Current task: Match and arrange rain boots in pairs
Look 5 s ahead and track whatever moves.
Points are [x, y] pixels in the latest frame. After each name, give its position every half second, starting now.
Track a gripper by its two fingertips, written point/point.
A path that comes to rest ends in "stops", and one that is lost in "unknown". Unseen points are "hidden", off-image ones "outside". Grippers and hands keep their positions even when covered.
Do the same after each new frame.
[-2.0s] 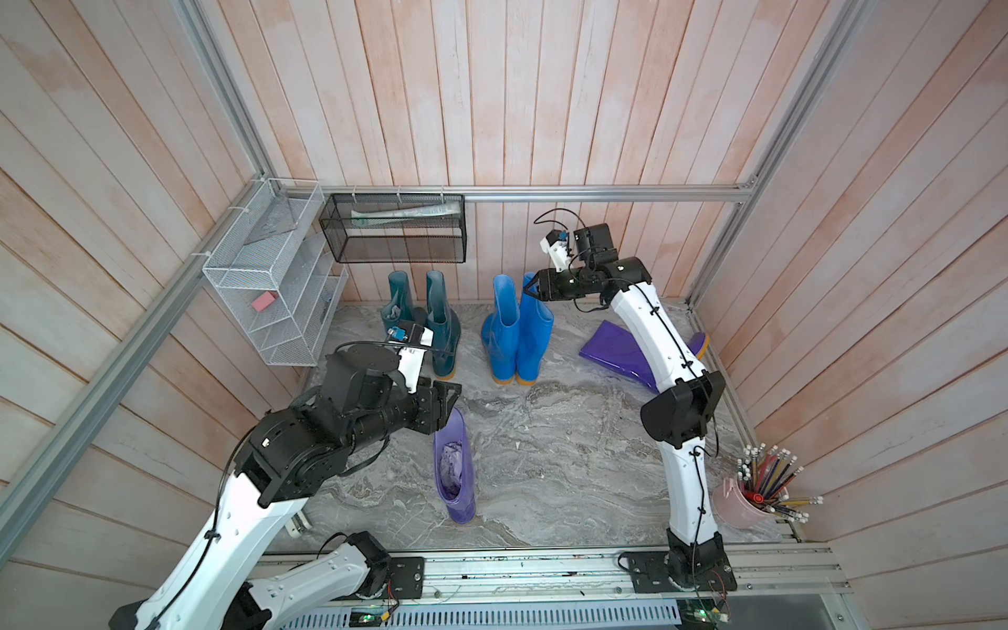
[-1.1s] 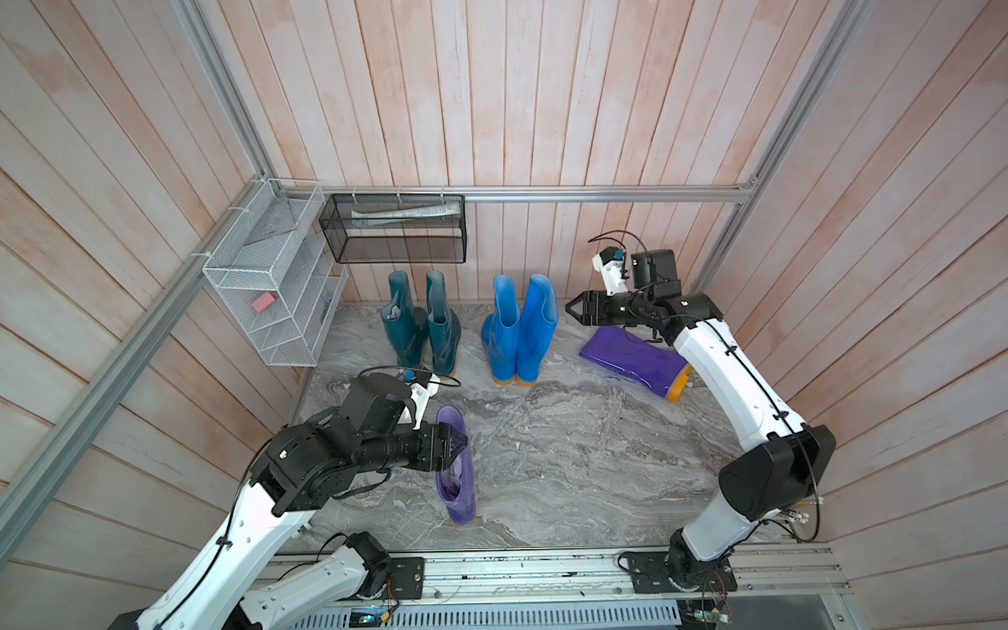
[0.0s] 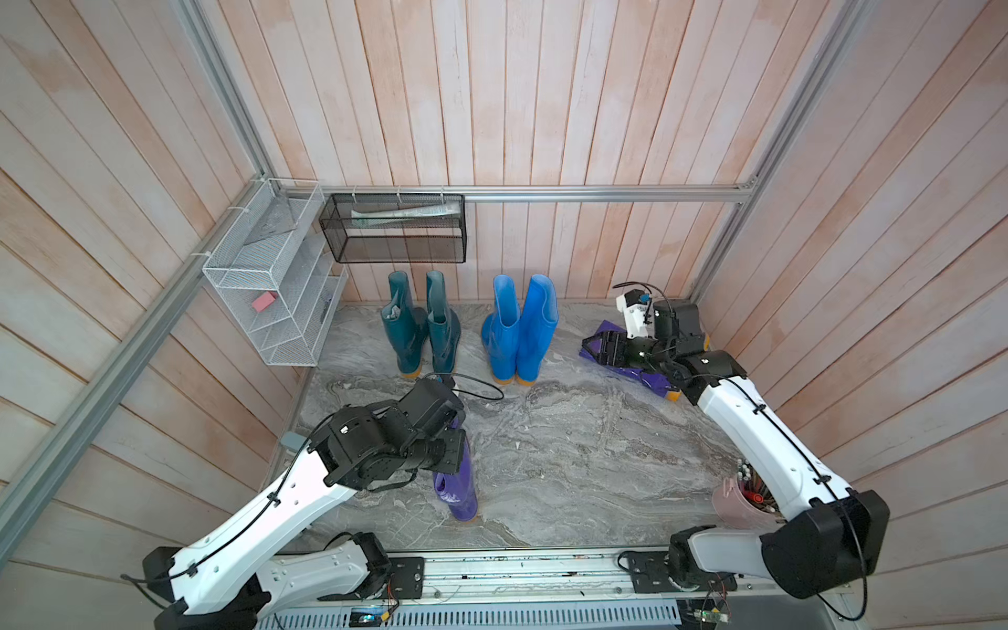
purple rain boot with stuffing: [455, 463] [487, 439] [487, 425] [489, 429] [492, 433] [495, 440] stops
robot's left gripper: [455, 447]/[457, 447] [475, 414]/[477, 414] [486, 400]/[487, 400] [489, 401]/[491, 401] [490, 394]/[491, 395] [496, 413]/[498, 414] [497, 404]/[513, 411] [486, 383]/[510, 393] [464, 388]/[492, 400] stops
robot's right gripper: [584, 343]/[605, 345] [588, 346]/[609, 349] [593, 349]/[614, 352] [594, 351]/[615, 354] [595, 351]/[615, 354] [595, 352]/[616, 355] [595, 356]/[616, 359] [598, 355]/[620, 359] [593, 343]/[616, 348] [584, 349]/[608, 347] [584, 364]/[607, 357]

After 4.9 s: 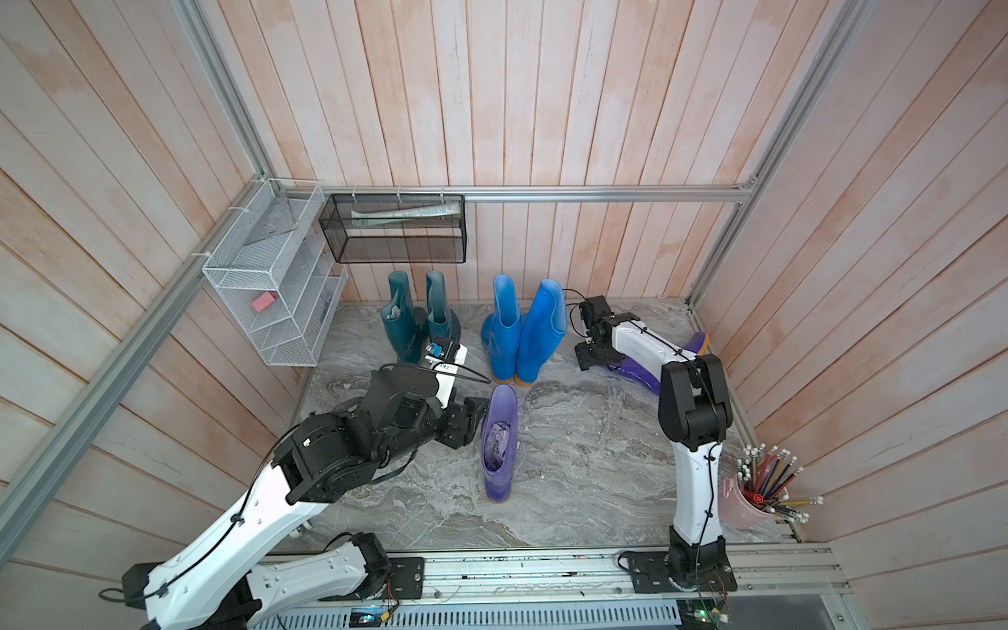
purple rain boot: [641, 358] [641, 358] [644, 356] [649, 355] [654, 353] [637, 352] [606, 365] [591, 394] [594, 413] stops
robot's left gripper: [458, 391]/[487, 403] [459, 391]/[489, 404] [459, 391]/[489, 404] [461, 391]/[491, 403] [466, 383]/[495, 395] [467, 376]/[497, 387] [473, 373]/[503, 384] [486, 371]/[515, 384] [497, 371]/[525, 385] stops
robot's right gripper: [584, 363]/[608, 357] [589, 358]/[605, 352] [596, 355]/[598, 355] [606, 340]/[607, 340] [617, 328]/[619, 327] [630, 324]/[632, 324] [614, 347]/[616, 347] [602, 387]/[603, 387] [607, 416]/[611, 416] [607, 423]/[621, 423] [599, 403]/[626, 403]

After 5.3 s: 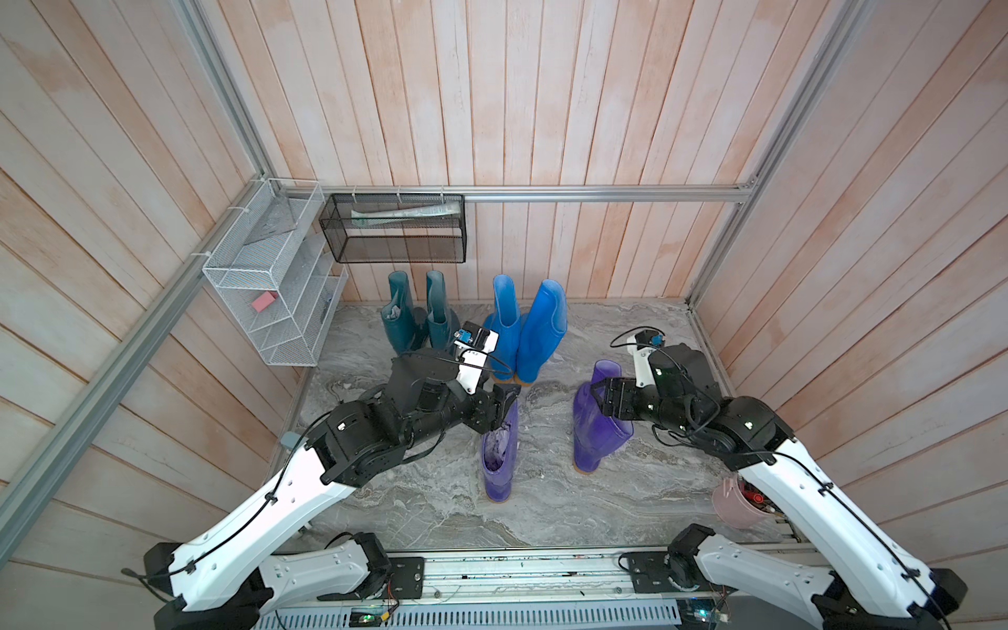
purple rain boot: [600, 416] [597, 417] [595, 419] [576, 423] [561, 425] [555, 428] stops
robot's left gripper: [491, 375]/[519, 389] [489, 382]/[517, 397] [485, 379]/[513, 394] [484, 378]/[513, 393] [483, 379]/[511, 394] [480, 378]/[509, 393] [476, 375]/[508, 389] [442, 330]/[492, 343] [387, 365]/[433, 363] [362, 393]/[402, 381] [359, 390]/[397, 381]
robot's right gripper: [592, 388]/[624, 389] [595, 384]/[605, 384] [596, 385]/[598, 385] [577, 388]/[579, 388] [562, 392]/[563, 392] [554, 395]/[555, 395] [544, 387]/[557, 386] [575, 344]/[609, 346] [630, 347]/[668, 354] [644, 371]/[683, 379] [647, 375]/[686, 382]

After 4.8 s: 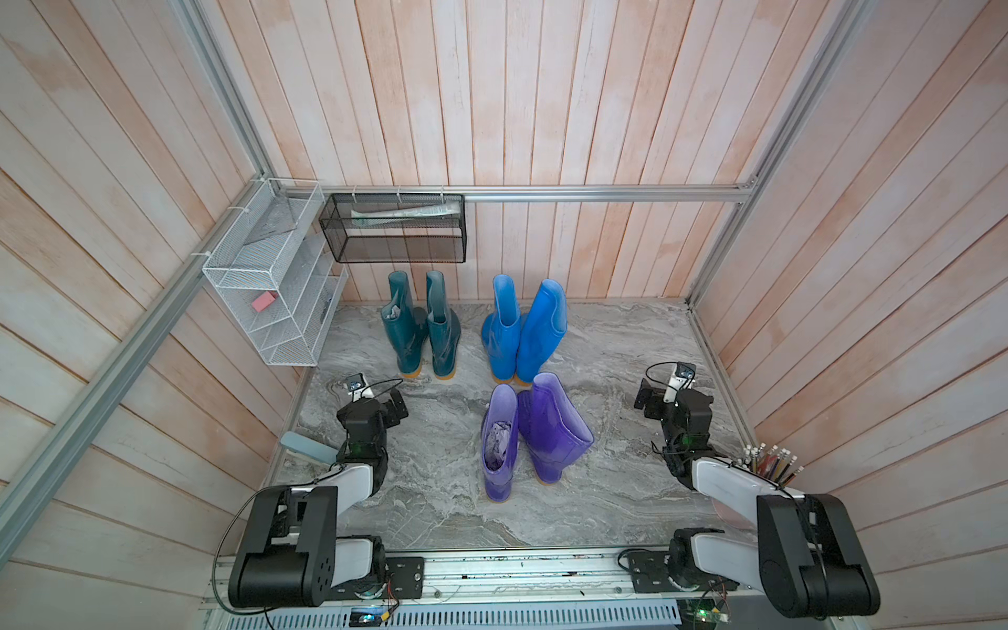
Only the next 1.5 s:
robot's left gripper: [356, 401]/[393, 389] [367, 384]/[405, 380] stops

